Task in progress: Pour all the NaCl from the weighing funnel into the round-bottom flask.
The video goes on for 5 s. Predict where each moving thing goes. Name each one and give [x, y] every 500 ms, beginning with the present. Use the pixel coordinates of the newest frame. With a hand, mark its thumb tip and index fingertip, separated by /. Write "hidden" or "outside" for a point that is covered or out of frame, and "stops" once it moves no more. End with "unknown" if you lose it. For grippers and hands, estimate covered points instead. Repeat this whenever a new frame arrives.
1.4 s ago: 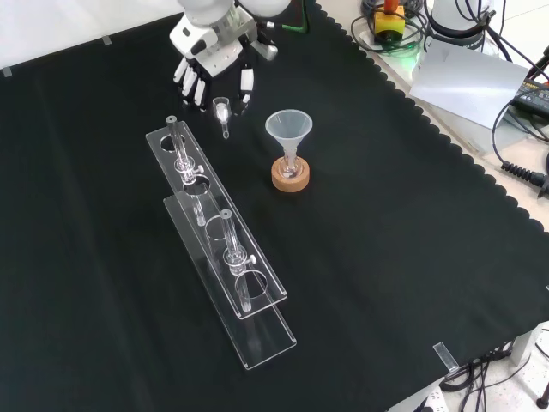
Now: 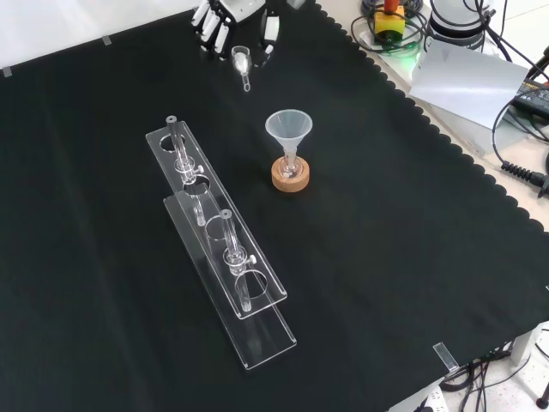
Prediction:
glass weighing funnel: [242, 65] [256, 68] [270, 71] [278, 74] [278, 79] [278, 83] [277, 85] [276, 85] [275, 84] [276, 87] [277, 88]
five-fingered robot hand: [259, 64]/[223, 59] [273, 66]/[237, 63] [286, 68]/[251, 66] [294, 70]/[259, 72] [294, 75]/[260, 79] [294, 78]/[260, 85] [293, 79]/[259, 87] [292, 79]/[258, 88] [290, 78]/[256, 88] [291, 79]/[256, 92] [292, 80]/[257, 93]

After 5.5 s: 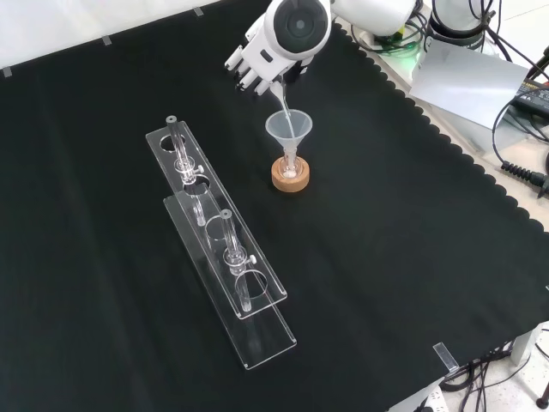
five-fingered robot hand: [293, 79]/[258, 94] [294, 79]/[259, 96] [296, 80]/[260, 98] [297, 82]/[261, 102] [299, 84]/[263, 105] [299, 85]/[263, 106] [298, 86]/[263, 108] stops

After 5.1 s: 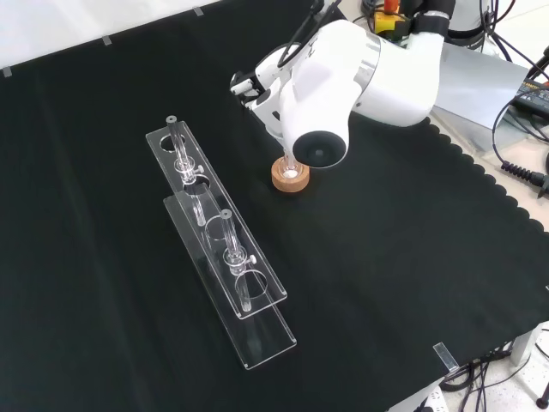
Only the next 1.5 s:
five-fingered robot hand: [297, 89]/[262, 112] [292, 82]/[256, 103] [290, 77]/[254, 94] [288, 71]/[252, 86]

